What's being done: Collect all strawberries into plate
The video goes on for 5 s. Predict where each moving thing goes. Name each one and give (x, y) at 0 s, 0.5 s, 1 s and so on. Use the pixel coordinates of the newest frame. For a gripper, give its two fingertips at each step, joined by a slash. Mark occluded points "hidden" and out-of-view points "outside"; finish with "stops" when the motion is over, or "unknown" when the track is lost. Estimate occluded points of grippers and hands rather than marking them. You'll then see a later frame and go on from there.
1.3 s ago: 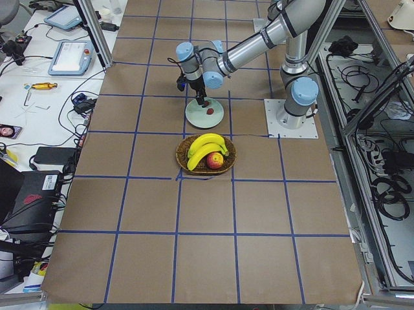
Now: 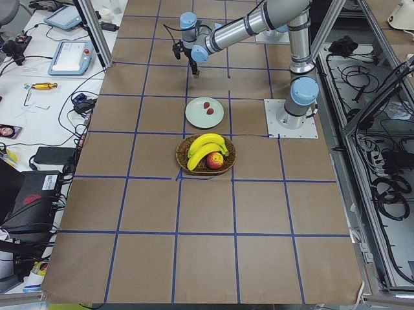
red strawberry: (197, 76) (197, 76) (197, 77) (198, 81) (199, 85) (201, 98) (203, 109) (203, 111) stops
robot's left gripper: (194, 75)/(191, 65) (197, 76)/(195, 68) (197, 76)/(196, 72) (197, 76)/(196, 72) (199, 85)/(199, 81) (205, 105)/(205, 100) (203, 112)/(203, 108) (198, 110)/(199, 98) (191, 87)/(194, 75) (193, 57)/(195, 45) (192, 41)/(195, 29)

